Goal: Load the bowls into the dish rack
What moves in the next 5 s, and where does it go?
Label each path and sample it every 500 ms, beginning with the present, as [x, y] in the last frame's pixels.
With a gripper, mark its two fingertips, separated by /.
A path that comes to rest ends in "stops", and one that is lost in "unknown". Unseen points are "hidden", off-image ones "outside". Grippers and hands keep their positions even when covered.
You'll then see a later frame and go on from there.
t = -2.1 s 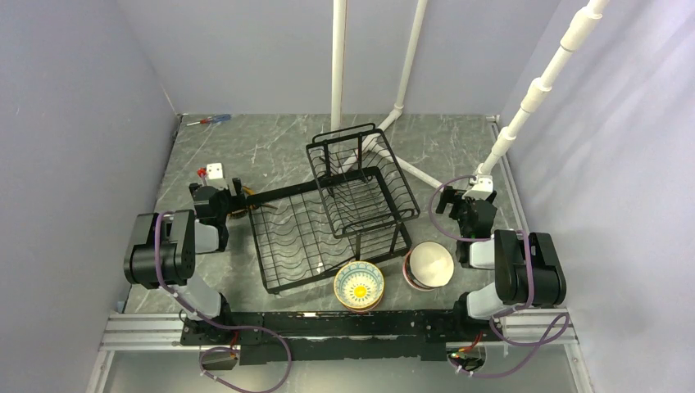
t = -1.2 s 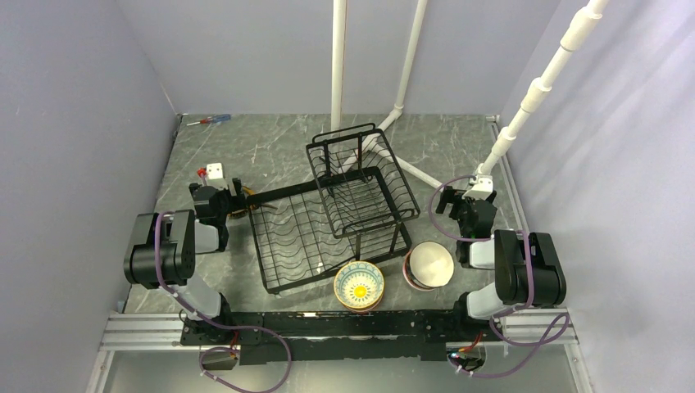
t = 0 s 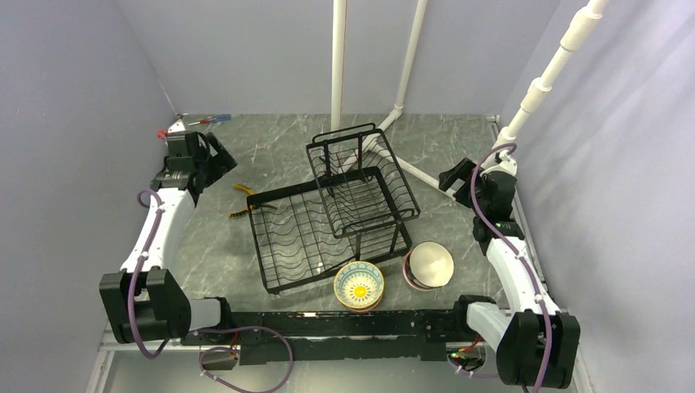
yellow and teal patterned bowl: [358, 284] [358, 284] [358, 284] [358, 284] [358, 284] [358, 284] [356, 284] [354, 283] [353, 283] [350, 262] [364, 206]
robot's left gripper: [207, 180]/[232, 162] [238, 201]/[259, 185] [280, 230]/[304, 223] [293, 262]/[314, 258] [318, 280]/[335, 281] [332, 280]/[342, 280] [337, 278]/[338, 278] [334, 275]/[334, 275] [335, 272]/[335, 272] [331, 247]/[331, 247] [346, 186]/[346, 186]
robot's right gripper: [442, 174]/[466, 188] [427, 179]/[449, 191] [417, 173]/[437, 184] [416, 166]/[434, 176] [417, 165]/[436, 176] [417, 164]/[436, 174] [417, 163]/[436, 173] [418, 159]/[437, 169] [420, 157]/[440, 166] [420, 151]/[440, 159] [420, 148]/[439, 155]

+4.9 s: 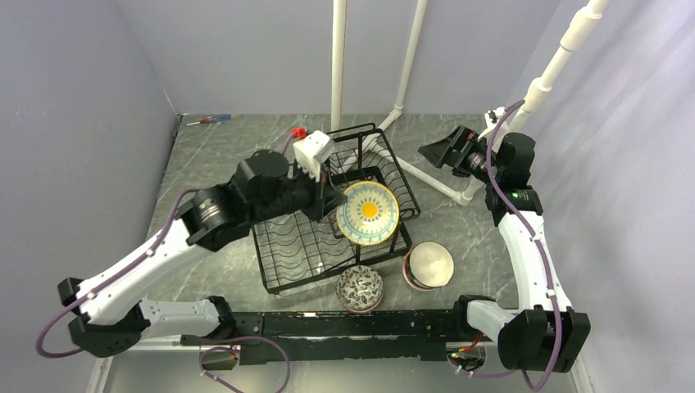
yellow and teal patterned bowl: [367, 213] [338, 156] [343, 149] [352, 151] [355, 155] stops
robot's left gripper: [346, 196]/[346, 196] [316, 150]/[316, 150] [321, 143]/[321, 143] [324, 142]/[334, 143] [316, 141]/[341, 143] [338, 157]/[355, 157] [342, 162]/[353, 161] [337, 164]/[349, 162] [340, 162]/[351, 163] stops
robot's right gripper: [421, 148]/[440, 155] [384, 151]/[402, 150] [354, 151]/[366, 150] [361, 153]/[362, 153] [366, 154]/[367, 154] [363, 157]/[363, 157] [363, 160]/[364, 159] [362, 152]/[373, 150] [361, 162]/[368, 159] [356, 165]/[352, 163] [353, 163]/[344, 166]

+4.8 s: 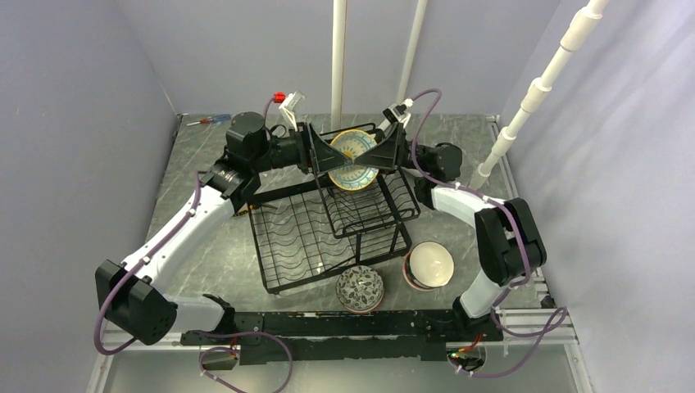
robot's left gripper: [344, 158]/[351, 161] [347, 157]/[353, 161] [346, 156]/[352, 159] [343, 156]/[352, 159] [327, 152]/[343, 152] [289, 153]/[312, 150] [273, 166]/[300, 159] [273, 172]/[300, 165] [281, 172]/[307, 165] [285, 173]/[310, 167] [287, 175]/[311, 169]
robot's right gripper: [354, 160]/[345, 164] [356, 170]/[351, 164] [357, 170]/[352, 166] [354, 169]/[354, 165] [365, 164]/[376, 163] [370, 163]/[387, 159] [362, 162]/[382, 155] [358, 161]/[379, 153] [354, 159]/[374, 149] [346, 161]/[366, 151] [335, 169]/[362, 155]

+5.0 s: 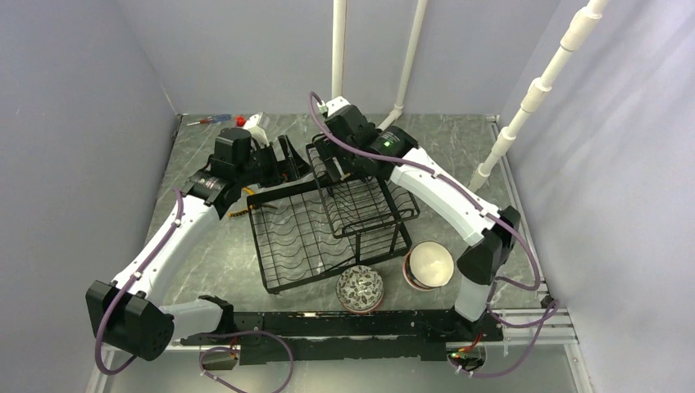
yellow and teal patterned bowl: [347, 162] [341, 164] [332, 166] [328, 166] [329, 166] [334, 166] [336, 166] [336, 166] [333, 167] stops
robot's left gripper: [287, 175]/[311, 169] [283, 173]/[308, 167] [284, 172]/[309, 165] [297, 169]/[312, 165] [308, 167]/[313, 166] [311, 169]/[313, 168] [290, 166]/[311, 163] [284, 173]/[308, 169] [283, 174]/[307, 170] [273, 180]/[299, 176] [276, 209]/[300, 204]
robot's right gripper: [334, 169]/[361, 155] [318, 172]/[345, 156] [331, 163]/[355, 153] [339, 155]/[358, 149] [341, 157]/[357, 153] [341, 159]/[355, 155] [342, 159]/[357, 155] [338, 159]/[351, 156] [331, 159]/[346, 155] [355, 153]/[373, 150] [387, 151]/[405, 151]

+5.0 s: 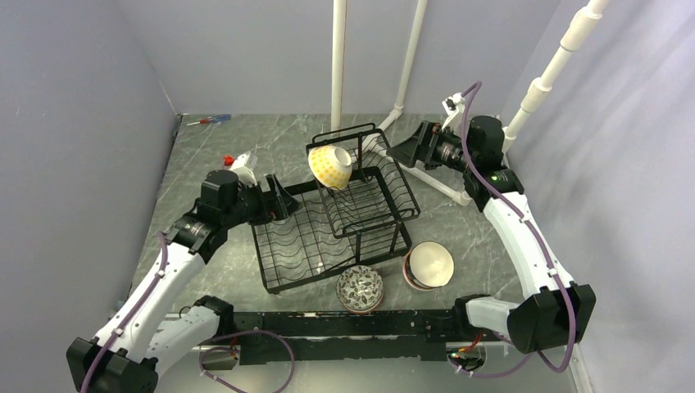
black and white floral bowl: [359, 288] [359, 288] [359, 288] [359, 288] [359, 288] [358, 288] [355, 284] [358, 282] [368, 271] [376, 231] [356, 184]
robot's left gripper: [277, 210]/[300, 205] [293, 251]/[314, 245] [319, 276]/[338, 281] [325, 292]/[344, 290] [335, 291]/[343, 289] [338, 288]/[339, 288] [332, 281]/[332, 281] [337, 273]/[337, 273] [352, 259]/[352, 259] [359, 214]/[359, 214] [333, 171]/[334, 171]
robot's right gripper: [387, 151]/[405, 151] [386, 155]/[404, 155] [386, 157]/[403, 157] [386, 159]/[403, 159] [386, 159]/[403, 160] [387, 161]/[404, 162] [387, 161]/[404, 162] [387, 159]/[405, 159] [389, 155]/[407, 154] [394, 153]/[413, 150] [399, 149]/[420, 144]

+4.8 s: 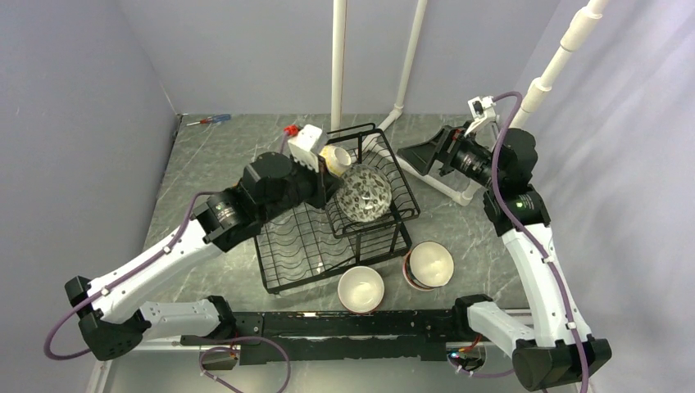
black and white floral bowl: [363, 193] [342, 165] [333, 153] [332, 153] [331, 155] [331, 157] [330, 159] [333, 161] [343, 159] [360, 154] [367, 167]
robot's left gripper: [343, 181]/[343, 181] [321, 157]/[321, 157] [313, 147]/[313, 147] [315, 147]/[315, 147] [314, 149]/[314, 149] [313, 151]/[313, 151] [312, 153]/[312, 153] [312, 153]/[317, 154] [311, 150]/[326, 154] [298, 149]/[315, 148] [262, 169]/[286, 162]
robot's right gripper: [399, 149]/[420, 144] [394, 151]/[410, 145] [373, 157]/[383, 151] [349, 161]/[356, 157] [339, 163]/[345, 160] [334, 164]/[340, 163] [333, 162]/[339, 162] [334, 164]/[342, 163] [343, 159]/[352, 160] [361, 158]/[372, 156] [370, 174]/[386, 170]

